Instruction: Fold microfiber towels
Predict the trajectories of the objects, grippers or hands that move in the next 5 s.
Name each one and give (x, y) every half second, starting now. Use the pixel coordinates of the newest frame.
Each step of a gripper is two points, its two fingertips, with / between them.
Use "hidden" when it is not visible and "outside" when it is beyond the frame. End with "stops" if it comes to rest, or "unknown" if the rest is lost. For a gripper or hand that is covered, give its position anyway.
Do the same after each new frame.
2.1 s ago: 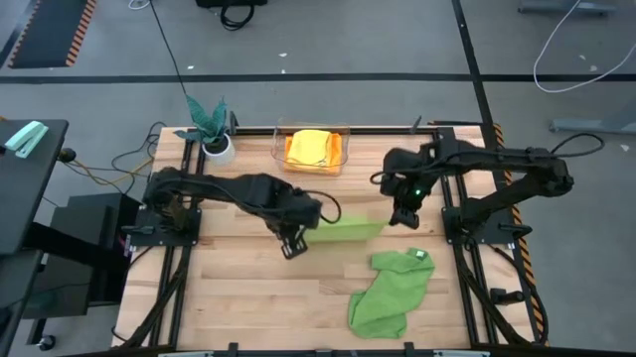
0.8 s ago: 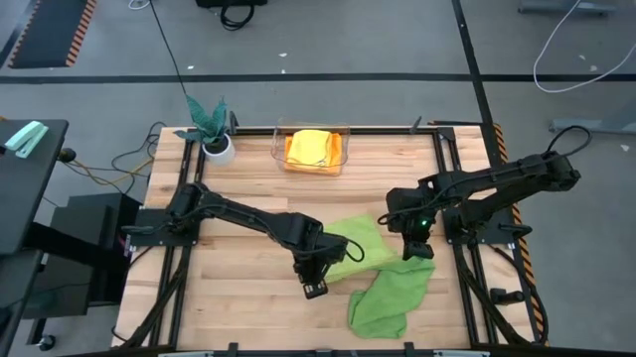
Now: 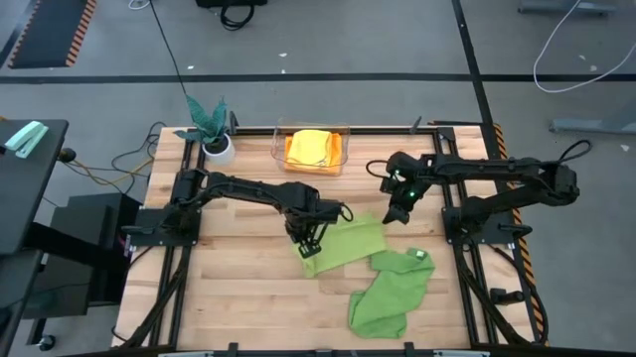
light green microfiber towel: (341, 246) (339, 237) (338, 232) (337, 220) (340, 200) (342, 180) (340, 183) (374, 183) (391, 177) (391, 167) (389, 164)
robot's left gripper: (295, 242)/(295, 242) (294, 224)/(294, 224) (297, 219)/(297, 219) (290, 204)/(290, 204) (293, 178)/(293, 178) (296, 165)/(296, 165) (295, 176)/(295, 176) (288, 178)/(291, 181) (318, 198)/(321, 201) (338, 181)/(342, 186) (348, 177)/(353, 183)
robot's right gripper: (385, 222)/(385, 222) (383, 216)/(383, 216) (382, 212)/(382, 211) (379, 194)/(379, 194) (388, 171)/(388, 171) (398, 160)/(398, 160) (399, 158)/(399, 158) (400, 153)/(400, 153) (400, 137)/(400, 137) (406, 130)/(406, 130) (406, 128)/(406, 128)

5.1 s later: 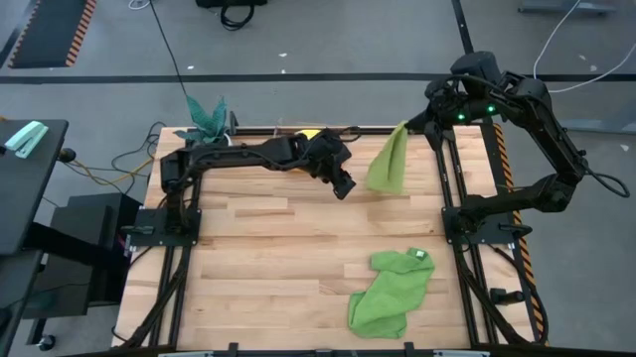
light green microfiber towel: (389, 164) (388, 163) (387, 163) (387, 163) (385, 163) (384, 164) (384, 164) (374, 166) (356, 172) (344, 176) (333, 178)
robot's left gripper: (351, 180)/(355, 186) (356, 184)/(360, 190) (360, 185)/(364, 190) (360, 182)/(364, 187) (359, 179)/(363, 184) (363, 180)/(366, 184) (363, 181)/(364, 181) (338, 163)/(338, 163) (307, 141)/(308, 141) (289, 152)/(289, 152) (281, 171)/(281, 172)
robot's right gripper: (405, 127)/(405, 127) (404, 125)/(404, 125) (404, 125)/(404, 125) (404, 124)/(404, 124) (402, 124)/(402, 124) (402, 124)/(402, 124) (403, 125)/(403, 125) (412, 136)/(412, 136) (419, 147)/(419, 147) (393, 160)/(393, 160) (393, 166)/(393, 166)

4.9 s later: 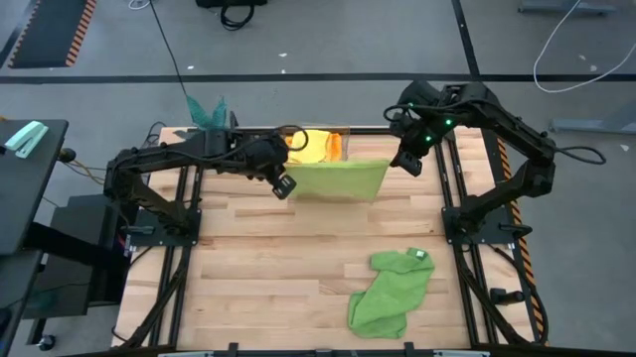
light green microfiber towel: (335, 179) (327, 173) (333, 181) (335, 180) (334, 180) (336, 211) (336, 227) (336, 235) (333, 232) (330, 227) (330, 225)
robot's left gripper: (282, 169)/(282, 169) (274, 151)/(274, 152) (281, 171)/(281, 171) (281, 166)/(281, 166) (280, 163)/(280, 163) (275, 211)/(275, 211) (281, 251)/(281, 251) (281, 275)/(281, 275) (282, 249)/(282, 249) (284, 219)/(284, 219) (282, 209)/(282, 211)
robot's right gripper: (393, 166)/(393, 166) (393, 156)/(393, 156) (398, 162)/(398, 162) (398, 162)/(398, 162) (398, 163)/(398, 163) (390, 211)/(390, 211) (392, 247)/(392, 247) (391, 264)/(391, 264) (383, 246)/(383, 246) (375, 214)/(375, 214) (374, 208)/(374, 207)

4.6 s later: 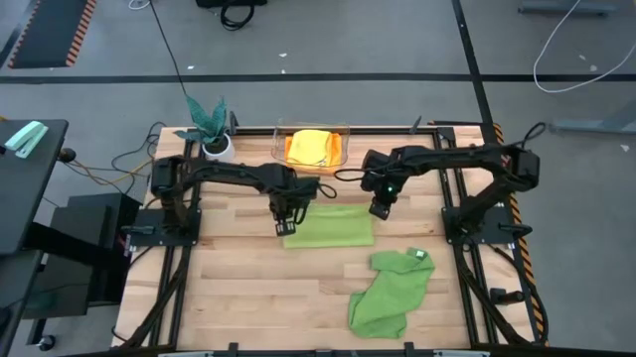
robot's left gripper: (284, 218)/(284, 218) (281, 206)/(282, 209) (277, 197)/(278, 201) (280, 209)/(282, 211) (278, 211)/(282, 213) (281, 218)/(286, 219) (280, 219)/(285, 220) (281, 220)/(287, 222) (281, 224)/(289, 226) stops
robot's right gripper: (375, 214)/(375, 214) (373, 205)/(374, 203) (373, 191)/(376, 188) (381, 205)/(382, 203) (382, 213)/(384, 212) (378, 210)/(380, 210) (378, 212)/(381, 212) (374, 218)/(377, 218) (370, 217)/(373, 216) (370, 220)/(372, 219) (367, 216)/(368, 215)

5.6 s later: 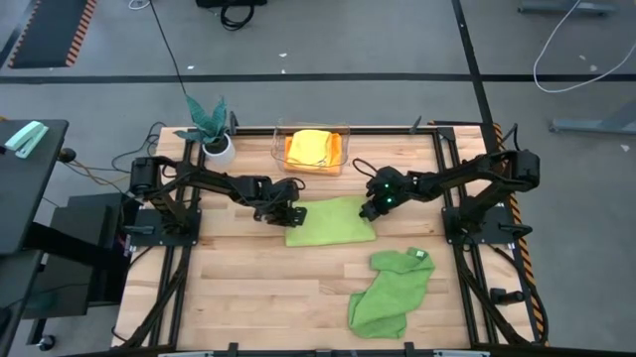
light green microfiber towel: (331, 221) (331, 221) (335, 219) (339, 218) (343, 220) (347, 222) (350, 222) (351, 221) (357, 218) (361, 216) (364, 214)
robot's left gripper: (290, 225)/(296, 226) (299, 222)/(300, 222) (315, 213)/(315, 213) (324, 209)/(324, 209) (334, 212)/(334, 212) (348, 216)/(349, 217) (351, 222)/(352, 222) (350, 220)/(351, 220) (354, 213)/(354, 213) (358, 210)/(358, 210) (370, 203)/(371, 203)
robot's right gripper: (360, 215)/(360, 215) (358, 218)/(358, 218) (361, 218)/(361, 218) (361, 217)/(361, 217) (361, 217)/(361, 217) (362, 217)/(362, 217) (362, 217)/(362, 217) (362, 215)/(362, 215) (373, 208)/(373, 208) stops

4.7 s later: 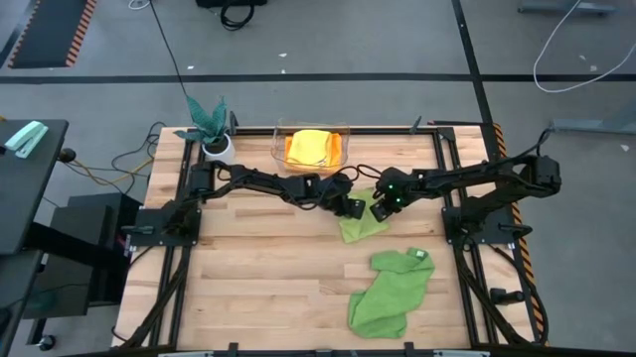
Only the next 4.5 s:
robot's left gripper: (360, 212)/(360, 212) (369, 206)/(369, 207) (369, 203)/(373, 205) (369, 201)/(374, 204) (340, 199)/(345, 203) (341, 200)/(345, 204) (319, 205)/(321, 207) (301, 187)/(301, 187) (296, 174)/(296, 174) (296, 175)/(297, 176)
robot's right gripper: (376, 212)/(376, 211) (376, 211)/(376, 211) (378, 211)/(378, 211) (379, 210)/(379, 210) (384, 201)/(384, 201) (373, 194)/(373, 194) (367, 198)/(367, 198) (363, 201)/(363, 201) (357, 202)/(357, 202) (384, 216)/(384, 215)

